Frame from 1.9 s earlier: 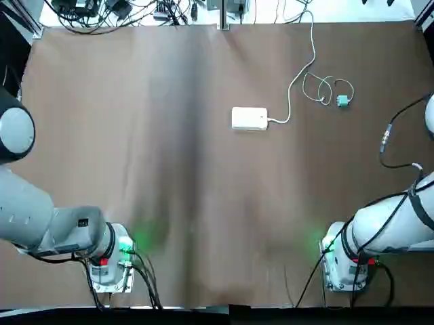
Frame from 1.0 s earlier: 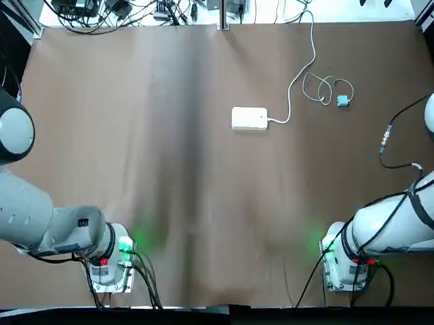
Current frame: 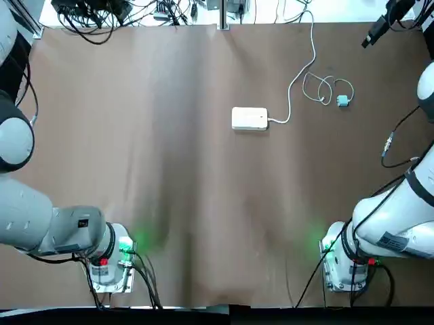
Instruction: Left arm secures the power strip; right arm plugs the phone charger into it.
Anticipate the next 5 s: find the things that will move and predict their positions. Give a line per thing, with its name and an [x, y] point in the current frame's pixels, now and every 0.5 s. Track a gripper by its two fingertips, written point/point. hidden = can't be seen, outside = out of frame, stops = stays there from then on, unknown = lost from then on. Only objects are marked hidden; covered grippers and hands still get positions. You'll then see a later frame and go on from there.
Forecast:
left gripper: [99, 26]/[119, 20] [127, 48]/[142, 38] [164, 64]/[174, 58] [190, 78]/[193, 75] [207, 89]/[210, 86] [219, 98]/[222, 95] [228, 106]/[230, 103] [235, 114]/[238, 110] stops
right gripper: [363, 46]/[366, 47] [361, 57]/[363, 65] [351, 67]/[356, 83] [345, 79]/[350, 98] [342, 86]/[346, 105] [340, 90]/[342, 108] [339, 91]/[342, 108] [339, 92]/[342, 108] [340, 93]/[342, 108] [340, 93]/[341, 107] [340, 93]/[341, 105]

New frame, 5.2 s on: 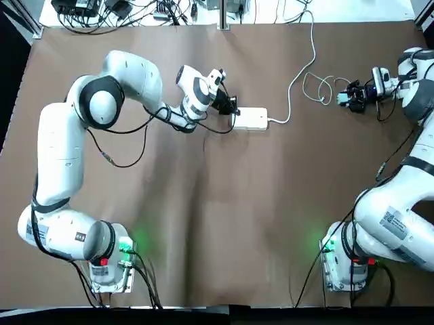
teal phone charger: [343, 98] [348, 79] [350, 57] [345, 41] [333, 36] [319, 31] [298, 50] [279, 74] [269, 90] [264, 96] [262, 105]
right gripper: [340, 93]/[341, 104] [344, 74]/[345, 84] [346, 54]/[348, 61] [340, 41]/[344, 46] [327, 36]/[332, 40] [313, 32]/[320, 35] [292, 52]/[302, 53] [273, 76]/[284, 77] [264, 91]/[274, 92] [258, 97]/[268, 98] [256, 106]/[267, 107]

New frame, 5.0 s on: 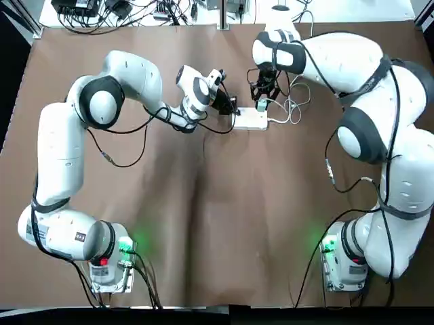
teal phone charger: [262, 105] [258, 111] [256, 113] stops
right gripper: [256, 106]/[267, 107] [253, 113]/[263, 114] [250, 115]/[261, 116] stops

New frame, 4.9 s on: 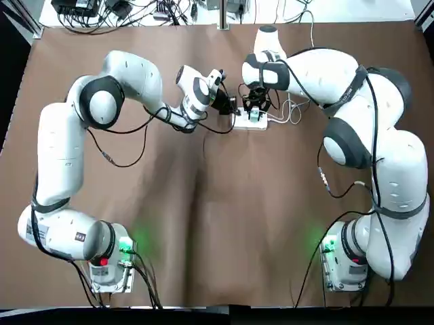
left gripper: [237, 115]/[239, 112] [237, 115]/[239, 112] [237, 115]/[239, 112] [237, 115]/[239, 112] [237, 115]/[239, 112] [237, 111]/[240, 108] [235, 101]/[237, 98] [216, 85]/[218, 83] [185, 65]/[191, 62] [145, 40]/[160, 36] outside
right gripper: [249, 117]/[260, 118] [249, 118]/[260, 119] [249, 118]/[260, 120] [244, 116]/[263, 118] [259, 87]/[279, 91] [297, 45]/[318, 50] [345, 10]/[367, 14] [376, 1]/[400, 2] [373, 0]/[398, 5] [376, 1]/[402, 4] [379, 1]/[406, 4]

